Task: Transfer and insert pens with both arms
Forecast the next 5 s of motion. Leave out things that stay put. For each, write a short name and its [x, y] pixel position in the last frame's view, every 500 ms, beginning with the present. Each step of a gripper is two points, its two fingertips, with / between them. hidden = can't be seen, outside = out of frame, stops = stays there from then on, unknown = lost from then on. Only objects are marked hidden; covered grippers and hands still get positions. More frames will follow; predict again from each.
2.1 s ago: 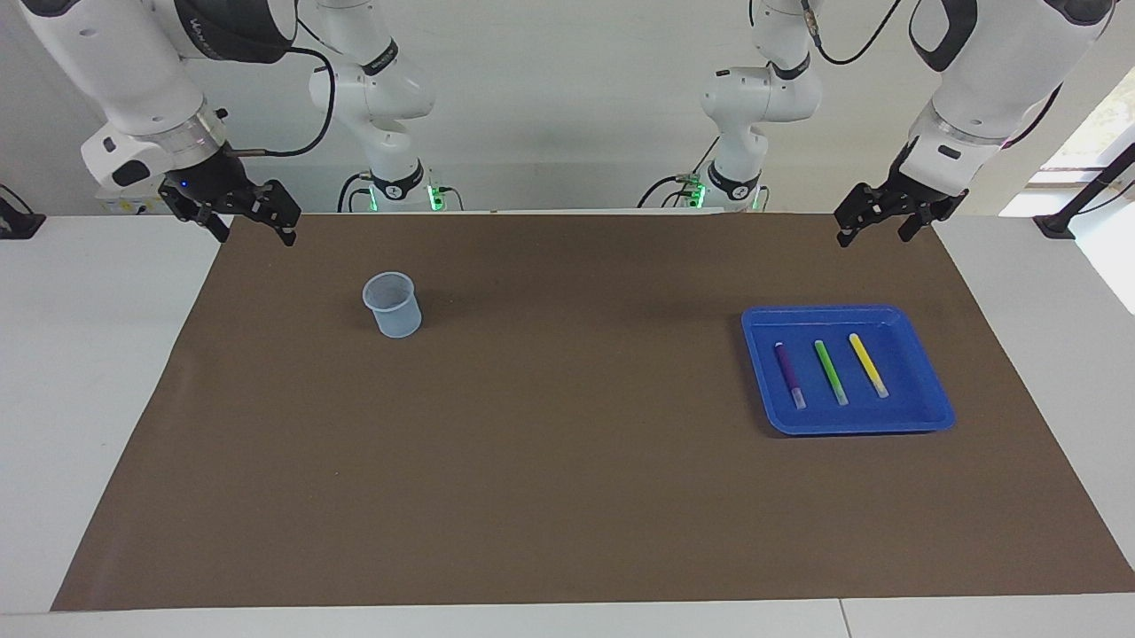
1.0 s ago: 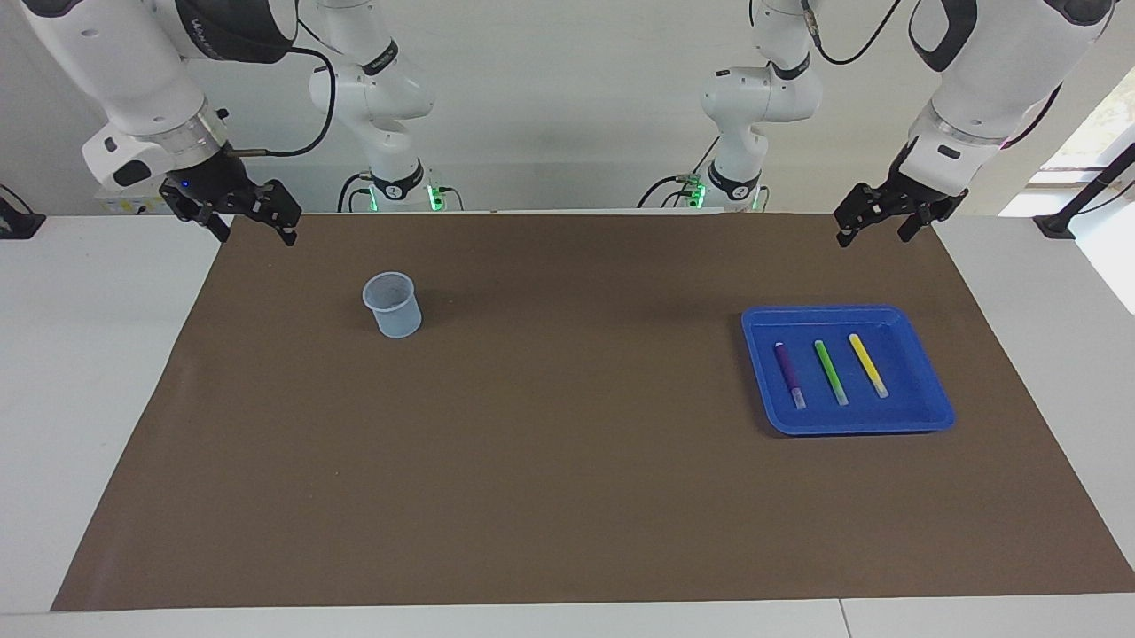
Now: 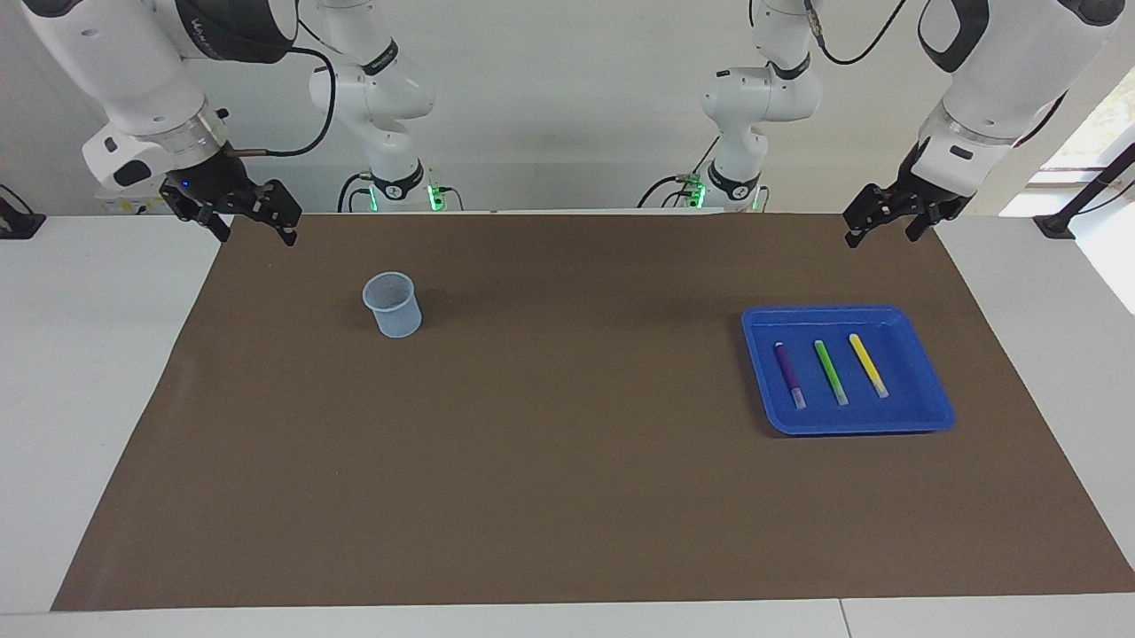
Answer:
yellow pen: [869, 365] [869, 365] [869, 365] [869, 365] [869, 365] [869, 365] [869, 365] [871, 364] [878, 349] [837, 319] [746, 262]
robot's left gripper: [854, 242]/[910, 235] [848, 251]/[902, 244] [874, 298]/[925, 294] [880, 357]/[926, 355] [858, 370]/[897, 369] [861, 373]/[890, 372] [865, 375]/[886, 374] [872, 375]/[880, 375] [879, 361]/[887, 360] [815, 317]/[820, 312] [723, 270]/[725, 263]
robot's right gripper: [228, 237]/[290, 240] [228, 237]/[290, 240] [228, 237]/[290, 240] [228, 237]/[290, 240] [228, 237]/[290, 241] [235, 241]/[297, 243] [298, 250]/[344, 246] [367, 254]/[395, 248] [429, 255]/[441, 248] [446, 263]/[452, 260] [467, 263]/[477, 258]

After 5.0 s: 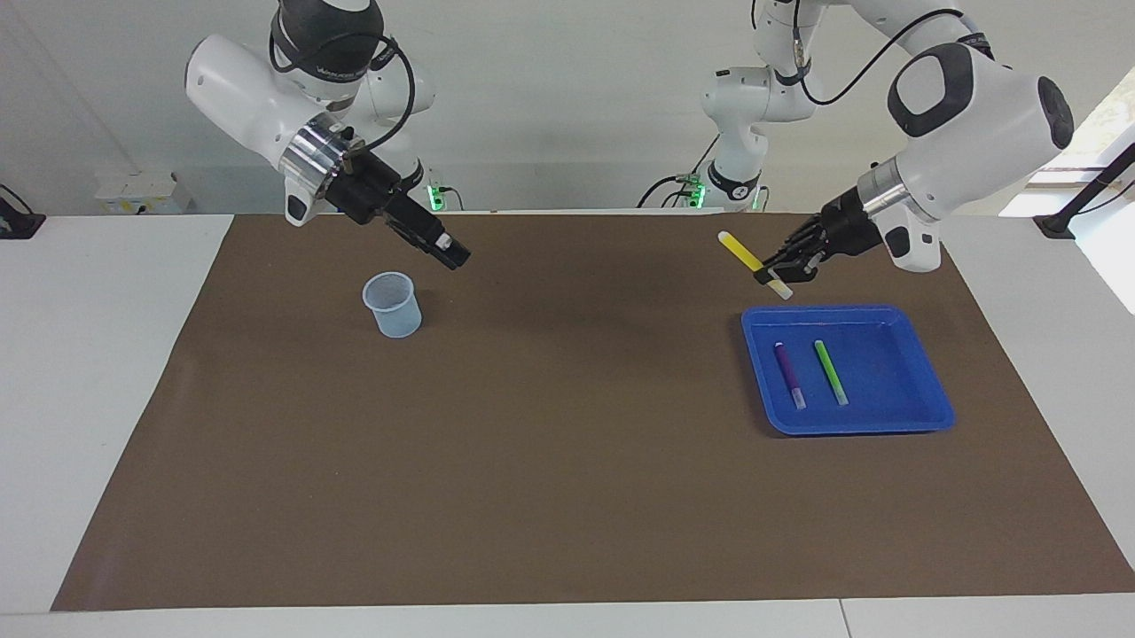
yellow pen: [755, 264] [624, 235] [579, 234] [565, 233] [560, 234] [559, 234] [559, 234] [560, 234] [557, 237] [508, 249] [408, 267]
robot's left gripper: [730, 271]/[732, 264] [629, 246]/[631, 239] [577, 248]/[578, 241] [571, 245]/[571, 237] [569, 248]/[569, 240] [567, 247]/[567, 239] [567, 247]/[567, 239] [568, 247]/[568, 239] [569, 248]/[568, 237] [577, 261]/[575, 217] [626, 283]/[626, 244]
robot's right gripper: [466, 264]/[475, 259] [486, 260]/[511, 253] [503, 234]/[537, 225] [510, 223]/[549, 211] [525, 224]/[552, 216] [538, 222]/[556, 216] [540, 222]/[556, 217] [540, 225]/[552, 221] [541, 225]/[549, 222] [481, 251]/[490, 249] [380, 264]/[390, 263]

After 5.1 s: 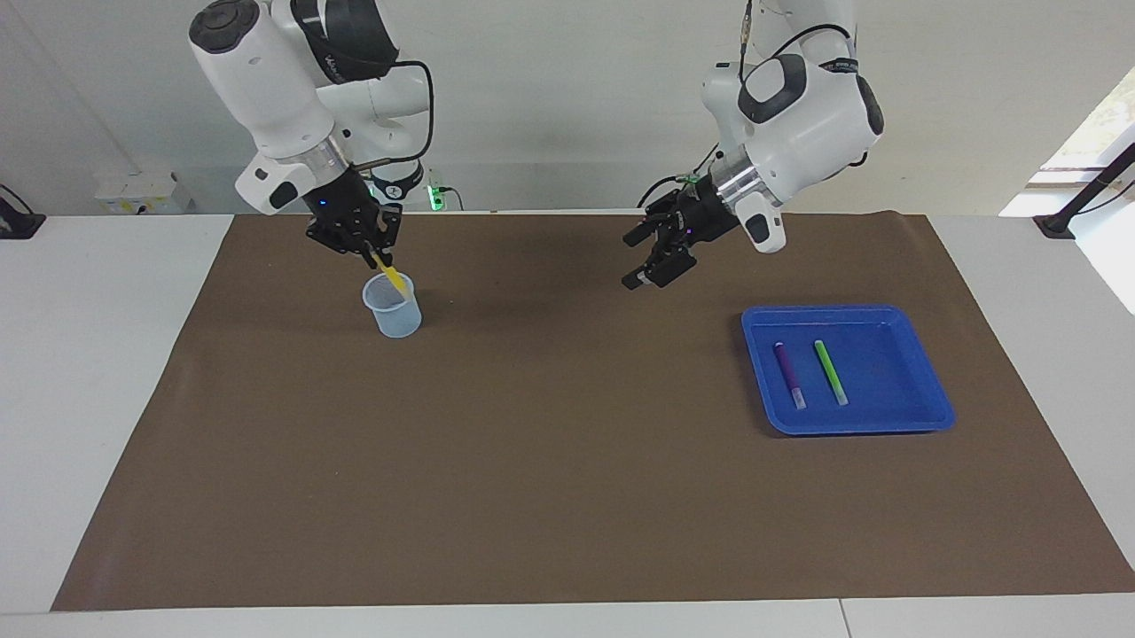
yellow pen: [387, 271] [358, 273] [361, 277] [365, 285] [382, 297] [384, 300] [387, 305] [390, 311] [390, 312] [394, 311] [395, 296]
green pen: [830, 372] [830, 372] [830, 372] [830, 372] [830, 372] [830, 372] [831, 372] [833, 372] [834, 372] [832, 341] [754, 288]
robot's left gripper: [640, 285]/[642, 248] [715, 296]/[732, 270] [778, 315]/[814, 300] [809, 351]/[854, 347] [823, 370]/[868, 369] [818, 376]/[860, 377] [818, 377]/[856, 378] [827, 379]/[844, 379] [834, 378]/[842, 378] [830, 348]/[838, 346] [753, 295]/[757, 289]
robot's right gripper: [363, 265]/[374, 263] [346, 264]/[356, 263] [349, 269]/[359, 269] [360, 285]/[370, 284] [377, 295]/[386, 295] [380, 300]/[389, 300] [367, 299]/[400, 297] [353, 289]/[405, 286] [402, 281]/[447, 279] [470, 277]/[501, 278] [543, 264]/[566, 264]

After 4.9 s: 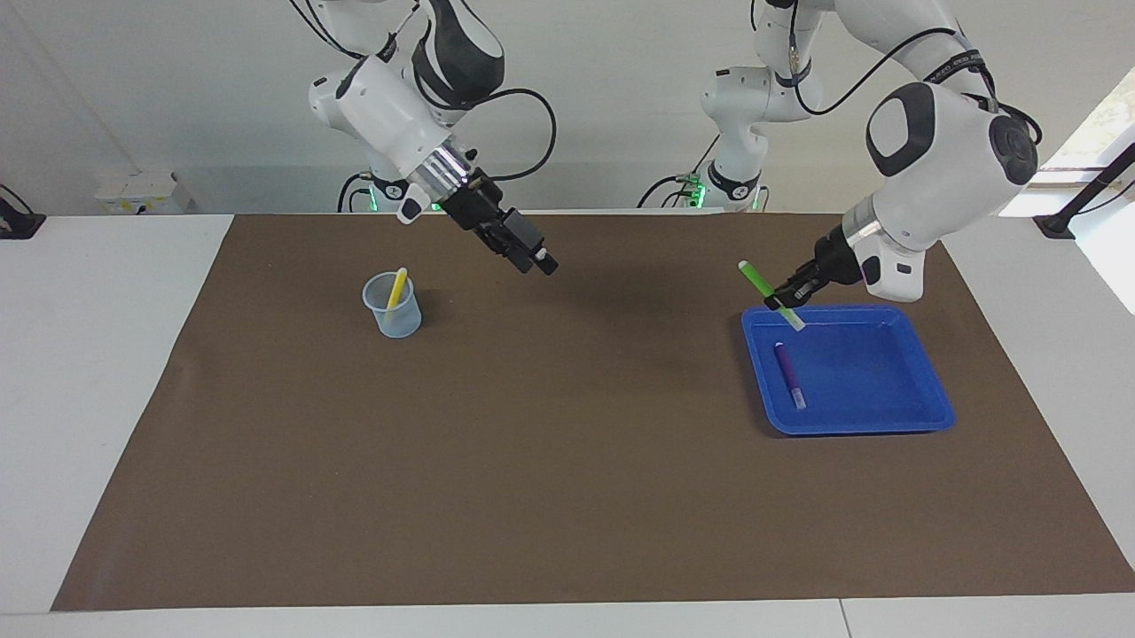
green pen: [771, 296] [682, 257] [644, 247] [630, 245] [628, 245] [621, 245] [514, 266] [408, 265] [364, 272] [370, 282] [389, 313]
robot's left gripper: [772, 306]/[777, 300] [680, 266]/[682, 259] [641, 258]/[641, 251] [630, 255]/[631, 247] [629, 255]/[630, 248] [627, 257]/[628, 248] [641, 272]/[648, 235] [739, 293]/[759, 266] [787, 327]/[825, 314] [779, 371]/[823, 366] [773, 376]/[811, 374]
robot's right gripper: [529, 270]/[552, 271] [580, 237]/[606, 234] [592, 231]/[623, 224] [595, 233]/[621, 225] [603, 235]/[618, 230] [602, 236]/[610, 234] [497, 257]/[507, 255] [370, 256]/[381, 253] [349, 266]/[359, 264] [358, 274]/[368, 273] [347, 275]/[387, 268]

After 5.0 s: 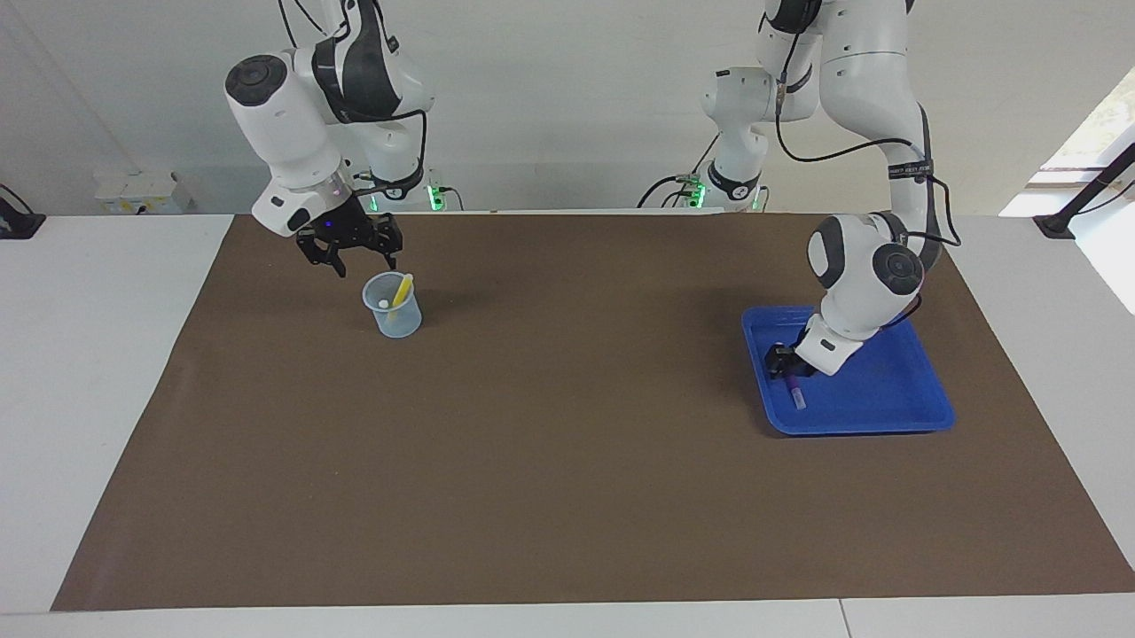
purple pen: [789, 376] [792, 376] [795, 371] [794, 346] [764, 298] [692, 248] [642, 229] [638, 229] [626, 235] [603, 245] [503, 265]
robot's left gripper: [774, 376]/[809, 374] [789, 377]/[798, 377] [789, 376]/[798, 375] [788, 347]/[795, 345] [742, 280]/[747, 275] [648, 233]/[651, 227] [640, 237]/[641, 230] [636, 234]/[637, 227] [633, 234]/[634, 227] [635, 241]/[639, 220] [660, 257]/[675, 226]
robot's right gripper: [347, 274]/[391, 267] [423, 256]/[459, 247] [528, 248]/[553, 245] [532, 248]/[555, 247] [558, 234]/[586, 231] [593, 216]/[624, 207] [600, 212]/[633, 202] [610, 214]/[631, 208] [618, 212]/[625, 210] [609, 221]/[616, 219] [464, 255]/[473, 253]

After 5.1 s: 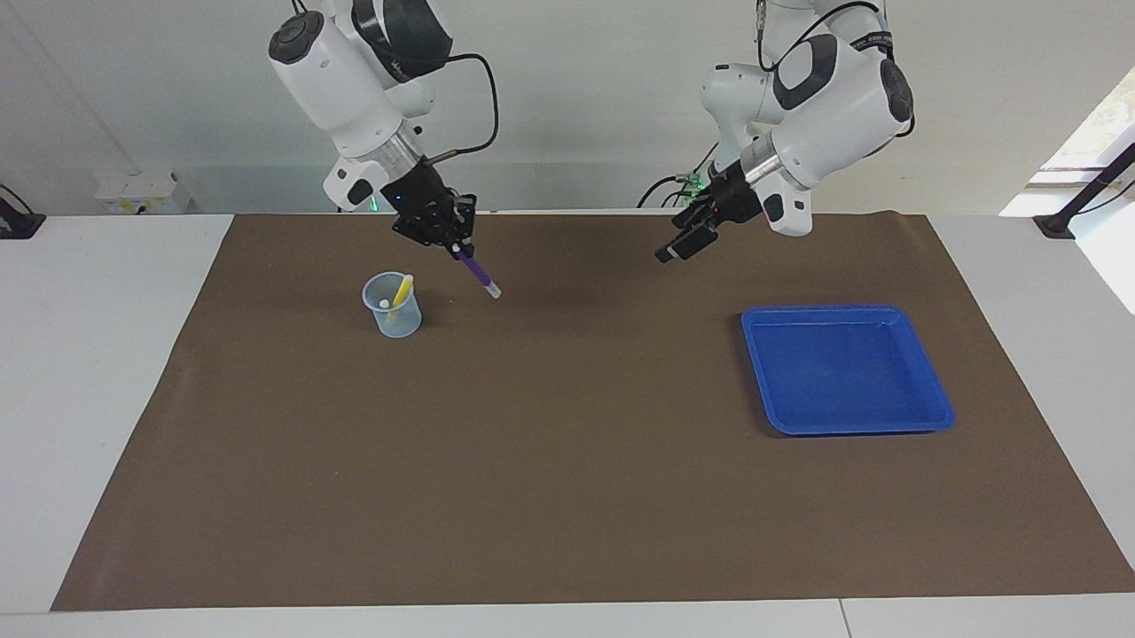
purple pen: [475, 269] [385, 264] [386, 276] [392, 294] [392, 310] stops
robot's left gripper: [673, 262]/[690, 232] [758, 256]/[801, 240] [833, 203]/[892, 198] [834, 228]/[894, 227] [832, 241]/[892, 239] [833, 231]/[893, 230] stops
robot's right gripper: [441, 258]/[451, 256] [375, 252]/[385, 249] [377, 263]/[386, 259] [372, 269]/[396, 261] [350, 254]/[404, 238] [304, 229]/[365, 215] [238, 215]/[307, 207] [227, 211]/[293, 208] [231, 227]/[297, 223] stops

